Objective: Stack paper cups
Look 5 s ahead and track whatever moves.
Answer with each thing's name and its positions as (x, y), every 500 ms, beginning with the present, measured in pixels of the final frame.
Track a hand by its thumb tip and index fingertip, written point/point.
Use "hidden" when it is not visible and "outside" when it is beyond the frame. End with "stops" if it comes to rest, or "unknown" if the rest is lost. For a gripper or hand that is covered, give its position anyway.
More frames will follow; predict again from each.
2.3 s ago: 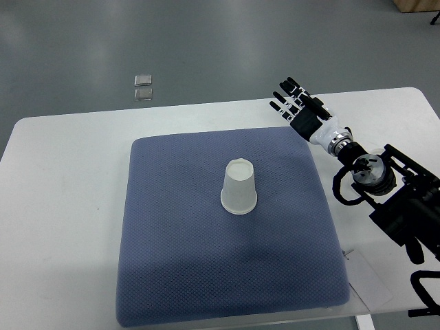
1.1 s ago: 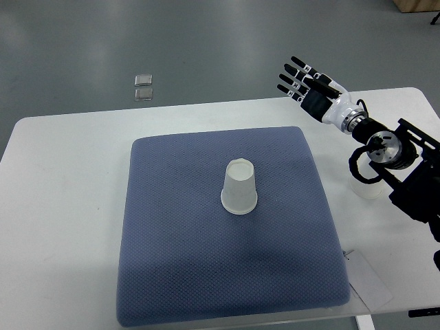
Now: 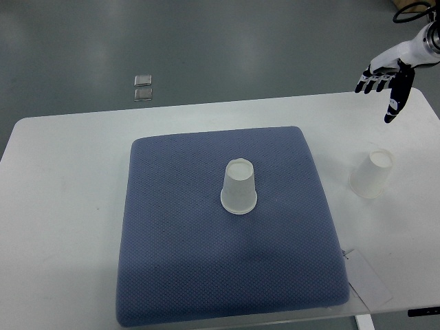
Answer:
white paper cup: (371, 174) (371, 174) (371, 174) (371, 174) (371, 174) (371, 175) (371, 175) (369, 163) (366, 134) (363, 106) (347, 83)
black and white robot hand: (387, 121)/(357, 91) (383, 138)/(352, 109) (381, 156)/(350, 126) (384, 171)/(357, 141) (389, 179)/(364, 148) (386, 179)/(365, 152) (384, 178)/(365, 157) (381, 164)/(363, 146) (381, 134)/(360, 116) (381, 105)/(357, 86) (366, 81)/(339, 63)

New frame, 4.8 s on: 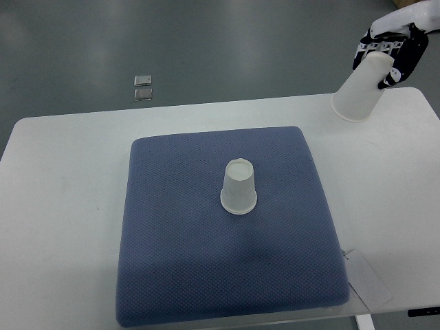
white paper cup: (361, 89) (315, 87) (269, 104) (247, 121) (233, 138) (232, 146) (236, 149) (240, 153) (242, 155) (242, 157) (242, 165)
black and white robot hand: (381, 87)/(355, 68) (333, 85)/(305, 68) (284, 101)/(254, 87) (262, 117)/(232, 104) (248, 134)/(219, 121) (246, 142)/(219, 128) (250, 146)/(223, 132) (254, 149)/(227, 136) (256, 151)/(229, 138) stops

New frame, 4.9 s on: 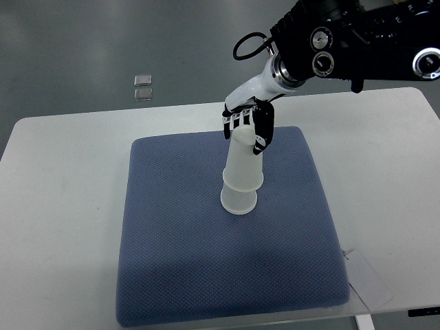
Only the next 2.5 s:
white paper cup: (243, 160) (239, 184) stops
black and white robot hand: (256, 153)/(227, 138) (255, 149)/(226, 134) (249, 112)/(227, 91) (254, 69)/(246, 44) (287, 65)/(273, 42) (302, 69)/(291, 49)

